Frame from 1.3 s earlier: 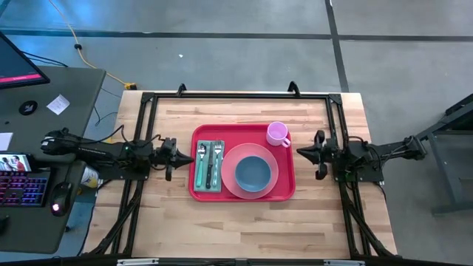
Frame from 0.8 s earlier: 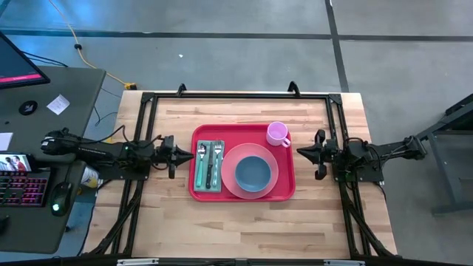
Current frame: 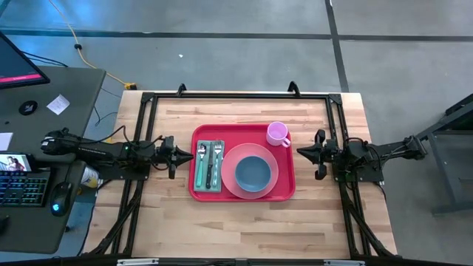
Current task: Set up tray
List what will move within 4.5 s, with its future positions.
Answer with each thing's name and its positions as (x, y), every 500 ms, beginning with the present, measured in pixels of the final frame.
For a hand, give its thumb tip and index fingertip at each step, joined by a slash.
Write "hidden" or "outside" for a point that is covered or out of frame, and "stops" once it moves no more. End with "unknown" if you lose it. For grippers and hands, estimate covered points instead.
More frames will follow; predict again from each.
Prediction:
human hand: outside outside outside outside outside outside (10, 224)/(27, 215) (24, 215)/(39, 204) (37, 206)/(50, 193) (48, 199)/(59, 185)

